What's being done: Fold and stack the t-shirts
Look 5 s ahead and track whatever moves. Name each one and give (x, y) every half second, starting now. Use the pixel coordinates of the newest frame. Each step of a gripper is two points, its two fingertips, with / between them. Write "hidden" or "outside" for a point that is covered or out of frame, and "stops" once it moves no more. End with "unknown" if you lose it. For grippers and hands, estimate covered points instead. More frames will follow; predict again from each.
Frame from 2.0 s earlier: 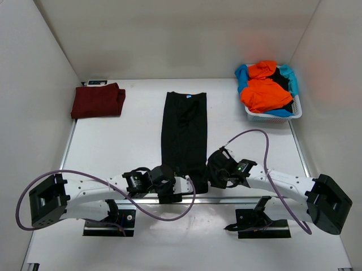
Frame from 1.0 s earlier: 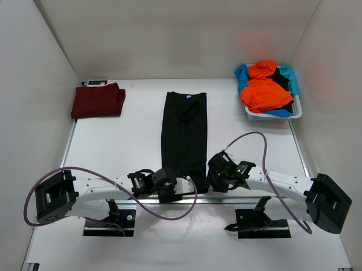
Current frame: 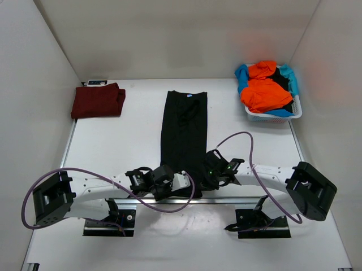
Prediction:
black t-shirt: (184, 145) (184, 145) (185, 145) (186, 146) (186, 146) (186, 147) (186, 147) (186, 147) (186, 147) (187, 139) (187, 127)
robot's left gripper: (164, 184)/(167, 194) (172, 183)/(175, 195) (174, 182)/(176, 191) (165, 189)/(165, 189) (161, 191)/(161, 191) (158, 181)/(161, 199) (152, 170)/(165, 180) (158, 191)/(168, 196) (164, 192)/(167, 192) (170, 172)/(170, 172) (171, 139)/(171, 139)
robot's right gripper: (198, 188)/(199, 189) (201, 189)/(202, 190) (201, 189)/(202, 190) (203, 189)/(204, 189) (205, 189)/(206, 189) (202, 187)/(209, 190) (203, 190)/(211, 192) (204, 194)/(210, 196) (206, 194)/(207, 194) (202, 167)/(204, 167) (204, 134)/(205, 134)

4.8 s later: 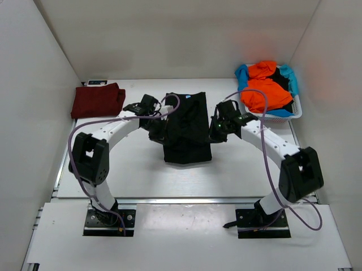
black t-shirt: (187, 129) (187, 125) (187, 124) (187, 124) (187, 124) (184, 130) (181, 135) (181, 141) (182, 147) stops
robot's left gripper: (170, 146)/(170, 146) (169, 130)/(169, 130) (170, 129)/(170, 129) (156, 113)/(170, 114) (157, 150)/(170, 151) (164, 149)/(172, 149) (165, 161)/(166, 161) (148, 174)/(161, 178) (150, 157)/(163, 160) (157, 151)/(168, 154) (157, 147)/(167, 153)
robot's right gripper: (205, 141)/(206, 142) (203, 124)/(205, 125) (203, 123)/(205, 124) (204, 119)/(214, 122) (204, 145)/(214, 149) (207, 152)/(211, 153) (206, 157)/(207, 157) (208, 176)/(216, 179) (203, 154)/(212, 156) stops

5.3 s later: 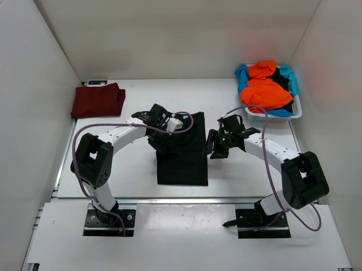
robot's left gripper: (161, 150)/(164, 153) (171, 139)/(171, 140) (157, 142)/(164, 148) (149, 130)/(162, 136) (153, 158)/(160, 161) (153, 168)/(165, 173) (150, 170)/(161, 175) (147, 173)/(160, 177) (155, 181)/(166, 183) (160, 182)/(160, 182) (158, 180)/(158, 180)
robot's right gripper: (202, 154)/(210, 157) (202, 155)/(210, 158) (200, 155)/(209, 158) (203, 146)/(206, 147) (184, 147)/(185, 147) (190, 152)/(191, 152) (194, 148)/(195, 148) (197, 161)/(207, 164) (204, 179)/(212, 182) (201, 179)/(206, 181) (202, 180)/(203, 180)

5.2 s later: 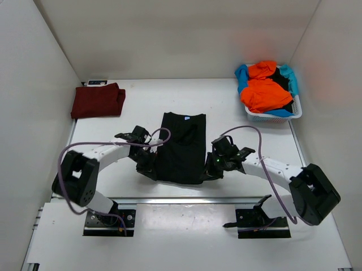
black t-shirt: (182, 149) (179, 156) (180, 160) (182, 156) (181, 150) (180, 142) (179, 141) (179, 141) (179, 140) (175, 137) (170, 134)
robot's left gripper: (156, 179)/(156, 179) (156, 178)/(156, 178) (161, 163)/(161, 163) (162, 147)/(162, 147) (161, 138)/(161, 138) (157, 134)/(157, 134) (144, 126)/(152, 122) (162, 134)/(166, 134) (161, 138)/(166, 138) (154, 130)/(166, 130) (144, 123)/(157, 122)
robot's right gripper: (199, 179)/(200, 179) (194, 180)/(196, 180) (192, 175)/(193, 175) (202, 150)/(203, 150) (199, 133)/(200, 134) (193, 119)/(195, 120) (196, 112)/(197, 113) (183, 132)/(184, 132) (187, 125)/(187, 126) (188, 120)/(189, 120) (186, 116)/(189, 119)

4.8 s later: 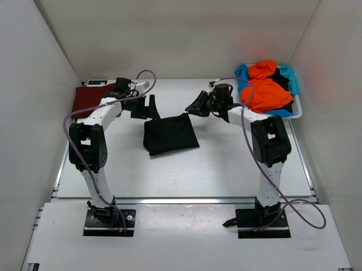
black t-shirt: (170, 134) (170, 134) (174, 134) (175, 135) (168, 120) (153, 115) (137, 109) (120, 102) (103, 95) (100, 98) (97, 99)
robot's left gripper: (147, 118)/(160, 118) (143, 136)/(156, 135) (153, 145)/(163, 140) (163, 148)/(163, 147) (154, 122)/(155, 122) (137, 112)/(137, 112) (122, 98)/(122, 98) (95, 88)/(96, 89) (81, 87)/(82, 87) (72, 97)/(88, 101) (65, 105)/(82, 105)
robot's right gripper: (186, 110)/(188, 112) (190, 132)/(194, 134) (198, 134)/(199, 135) (196, 136)/(198, 137) (198, 138)/(199, 139) (199, 139)/(201, 141) (201, 142)/(203, 143) (201, 142)/(203, 143) (200, 141)/(202, 142) (199, 140)/(201, 142) (197, 141)/(199, 142)

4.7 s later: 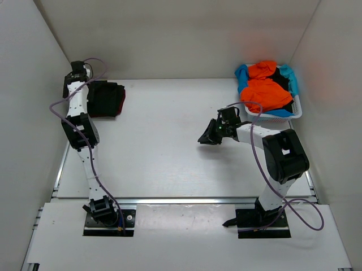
orange t-shirt: (265, 95) (265, 95) (265, 95) (265, 95) (264, 95) (263, 96) (256, 92) (243, 85) (230, 77) (190, 102) (179, 132)
robot's left gripper: (67, 100)/(84, 102) (71, 96)/(88, 96) (134, 100)/(149, 106) (155, 141)/(167, 152) (139, 137)/(153, 146) (157, 128)/(169, 136) (155, 124)/(167, 130) (158, 122)/(169, 129) (139, 115)/(153, 119) (116, 109)/(133, 112) (136, 140)/(148, 153)
robot's right gripper: (198, 141)/(200, 142) (197, 140)/(199, 142) (214, 134)/(217, 135) (273, 125)/(280, 130) (273, 108)/(280, 113) (251, 94)/(261, 98) (254, 97)/(256, 98) (290, 63)/(292, 64) (238, 35)/(240, 35) (216, 70)/(220, 69) (211, 131)/(225, 133)

